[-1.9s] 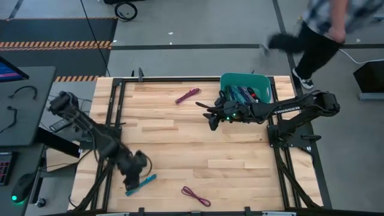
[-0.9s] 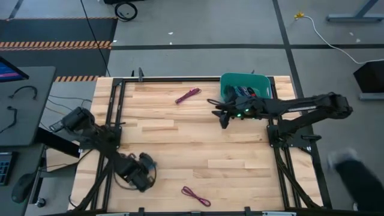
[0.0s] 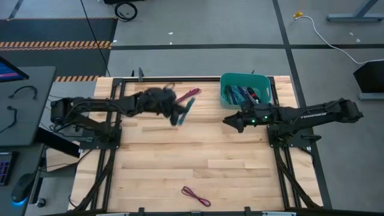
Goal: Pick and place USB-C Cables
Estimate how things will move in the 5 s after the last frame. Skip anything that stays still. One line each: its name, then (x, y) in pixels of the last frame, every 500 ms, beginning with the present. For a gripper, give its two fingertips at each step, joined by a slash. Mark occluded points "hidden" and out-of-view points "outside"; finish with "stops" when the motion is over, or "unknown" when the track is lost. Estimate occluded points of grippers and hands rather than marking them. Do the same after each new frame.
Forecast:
teal coiled cable: (187, 111) (193, 97) (198, 99) (221, 91) (231, 91) (232, 95) stops
robot's left gripper: (188, 110)/(188, 111) (195, 96)/(195, 96) (196, 101)/(196, 101) (193, 101)/(194, 104) (188, 114)/(190, 118) (189, 118)/(190, 122) (187, 118)/(189, 121) (176, 101)/(179, 103) (173, 99)/(178, 103) (179, 103)/(182, 107) (183, 106)/(183, 106)
robot's right gripper: (223, 121)/(224, 119) (216, 94)/(217, 90) (193, 94)/(194, 88) (209, 81)/(209, 81) (231, 77)/(232, 77) (233, 88)/(235, 88) (230, 85)/(235, 83) (213, 123)/(216, 120) (207, 131)/(210, 130) (206, 130)/(209, 128) (205, 125)/(208, 123)

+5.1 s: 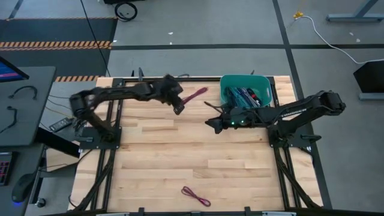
magenta coiled cable: (194, 96) (199, 79) (199, 81) (200, 77) (197, 76) (222, 74) (242, 96) stops
robot's left gripper: (184, 103)/(184, 103) (188, 88)/(189, 89) (191, 90)/(191, 91) (191, 87)/(191, 88) (191, 86)/(191, 87) (187, 90)/(189, 94) (187, 91)/(189, 95) (187, 92)/(188, 95) (182, 98)/(184, 102) (173, 112)/(174, 116) (169, 122)/(170, 126)
robot's right gripper: (206, 123)/(208, 121) (206, 90)/(207, 88) (202, 80)/(205, 74) (202, 81)/(203, 76) (189, 82)/(191, 77) (216, 75)/(217, 74) (239, 93)/(240, 92) (239, 96)/(243, 94) (211, 120)/(214, 117) (206, 203)/(204, 196) (193, 207)/(193, 198)

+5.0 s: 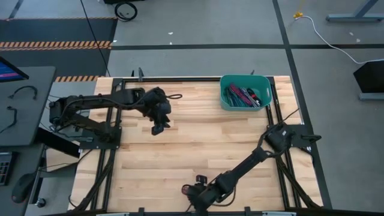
magenta coiled cable: (195, 195) (209, 178) (212, 176) (215, 167) (223, 134) (243, 96) (246, 96) stops
robot's left gripper: (169, 122)/(170, 126) (173, 121)/(173, 125) (183, 113)/(184, 118) (181, 117)/(182, 121) (179, 122)/(180, 126) (186, 106)/(188, 110) (185, 92)/(188, 96) (183, 88)/(186, 91) (180, 83)/(184, 85) stops
robot's right gripper: (193, 207)/(193, 198) (207, 180)/(208, 177) (213, 179)/(216, 175) (213, 177)/(214, 175) (220, 135)/(221, 135) (250, 98)/(250, 97) (250, 96)/(253, 93) (257, 105)/(258, 102) (252, 102)/(252, 101) (241, 111)/(241, 111) (237, 114)/(237, 114)

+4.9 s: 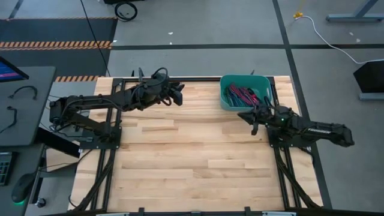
robot's left gripper: (180, 82)/(183, 85) (177, 88)/(179, 90) (157, 99)/(157, 99) (156, 106)/(157, 106) (141, 112)/(141, 112) (146, 113)/(146, 113) (150, 124)/(150, 125) stops

